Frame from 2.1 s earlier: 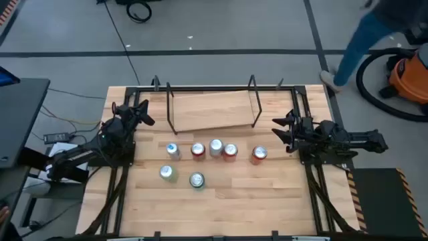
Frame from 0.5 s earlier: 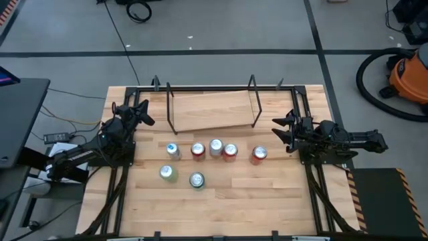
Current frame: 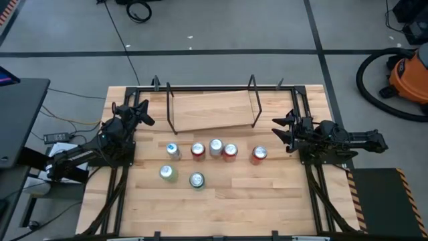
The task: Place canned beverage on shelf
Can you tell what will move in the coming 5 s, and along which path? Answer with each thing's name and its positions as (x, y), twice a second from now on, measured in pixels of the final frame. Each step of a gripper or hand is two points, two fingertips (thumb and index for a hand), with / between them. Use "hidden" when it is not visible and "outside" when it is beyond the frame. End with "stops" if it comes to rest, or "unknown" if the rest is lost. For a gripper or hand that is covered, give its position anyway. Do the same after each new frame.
robot's left gripper: (148, 100)/(149, 101) (148, 100)/(149, 101) (148, 100)/(149, 100) (149, 101)/(150, 101) (160, 110)/(160, 112) (153, 110)/(153, 112) (159, 104)/(159, 105) (165, 97)/(167, 104) stops
robot's right gripper: (272, 129)/(272, 119) (272, 129)/(272, 119) (272, 129)/(272, 119) (272, 129)/(272, 119) (272, 129)/(272, 119) (277, 124)/(276, 115) (262, 128)/(263, 119) (253, 140)/(253, 128) (252, 155)/(250, 138) (260, 163)/(256, 147) (261, 165)/(258, 151)

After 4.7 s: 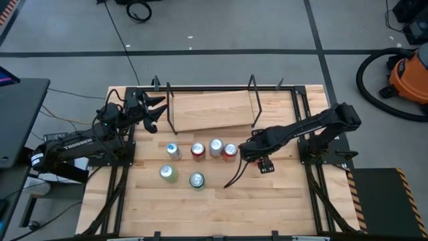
orange-red soda can: (258, 155) (258, 155) (249, 138) (240, 119) (237, 101) (237, 92) stops
hand on the right: outside outside outside outside outside (240, 224)/(272, 227) (244, 215)/(272, 220) (245, 214)/(273, 218) stops
robot's right gripper: (261, 164)/(257, 148) (261, 162)/(259, 149) (254, 146)/(257, 133) (238, 126)/(242, 113) (236, 108)/(242, 97) (236, 100)/(241, 89) (233, 92)/(237, 81) (233, 94)/(237, 84) (236, 95)/(240, 85) (238, 96)/(242, 85) (239, 99)/(243, 86)

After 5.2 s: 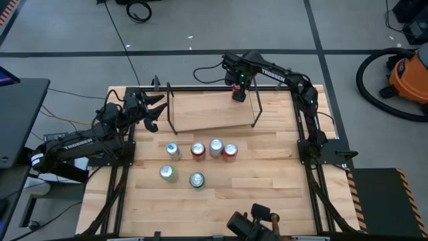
hand on the right: (245, 214)/(275, 217) (242, 226)/(276, 222) outside outside outside outside outside outside outside outside outside
robot's right gripper: (239, 98)/(243, 85) (237, 93)/(242, 78) (225, 122)/(225, 106) (228, 154)/(227, 136) (229, 157)/(227, 140) (231, 157)/(232, 142) (232, 154)/(235, 140) (233, 152)/(235, 136) (231, 152)/(235, 137) (230, 150)/(234, 138) (238, 153)/(229, 142)

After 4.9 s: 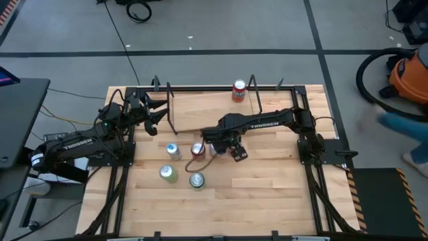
robot's right gripper: (237, 153)/(230, 140) (237, 157)/(228, 143) (227, 155)/(230, 138) (231, 159)/(237, 143) (236, 157)/(234, 145) (240, 158)/(230, 147) (236, 162)/(232, 145) (230, 160)/(236, 145) (232, 156)/(239, 141) (233, 154)/(242, 139) (234, 160)/(242, 146)

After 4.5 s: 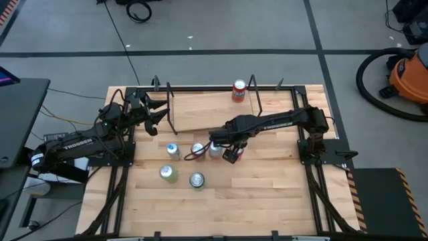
red soda can: (236, 152) (236, 152) (236, 151) (236, 151) (235, 151) (235, 151) (235, 151) (237, 145) (239, 133) (238, 122) (238, 113)
robot's right gripper: (233, 154)/(242, 139) (234, 160)/(242, 146) (238, 160)/(240, 147) (242, 157)/(234, 145) (237, 158)/(231, 141) (227, 157)/(234, 141) (228, 159)/(235, 144) (234, 155)/(237, 142) (238, 140)/(235, 126) (240, 128)/(237, 115) (239, 116)/(237, 104)

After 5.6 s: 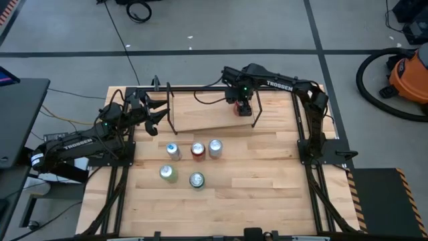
robot's right gripper: (240, 112)/(239, 100) (240, 113)/(239, 101) (243, 116)/(241, 104) (243, 117)/(242, 104) (244, 120)/(242, 105) (238, 113)/(236, 97) (223, 133)/(221, 116) (215, 155)/(213, 137) (210, 153)/(214, 135) (210, 155)/(213, 138) (213, 153)/(215, 140)

